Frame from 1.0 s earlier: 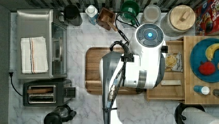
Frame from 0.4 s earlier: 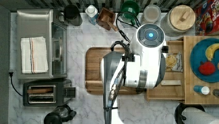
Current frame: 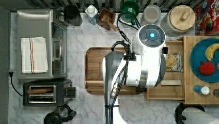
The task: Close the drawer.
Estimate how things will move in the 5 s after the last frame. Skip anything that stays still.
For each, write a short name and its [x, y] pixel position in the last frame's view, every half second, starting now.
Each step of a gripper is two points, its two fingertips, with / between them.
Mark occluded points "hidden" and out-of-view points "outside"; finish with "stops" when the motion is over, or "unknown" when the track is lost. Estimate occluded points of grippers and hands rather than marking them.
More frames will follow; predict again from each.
wooden drawer with black handle: [165, 70] [165, 70] [165, 70] [165, 70] [165, 70] [165, 70] [165, 70] [165, 70] [168, 70] [175, 70] [185, 70]
gripper: [136, 61]/[132, 57] [137, 65]/[125, 55] [131, 63]/[117, 58] [121, 64]/[116, 63] [122, 62]/[119, 62] [124, 70]/[121, 70] [128, 70]/[125, 70] [138, 65]/[135, 65] [139, 64]/[137, 64] [146, 63]/[143, 64] [157, 63]/[154, 64]

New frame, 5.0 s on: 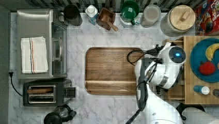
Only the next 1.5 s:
wooden drawer with black handle: [185, 70] [199, 70] [201, 70] [201, 70]
gripper: [157, 63]/[154, 64] [170, 61]/[168, 62] [172, 62]/[170, 62] [173, 61]/[170, 62]

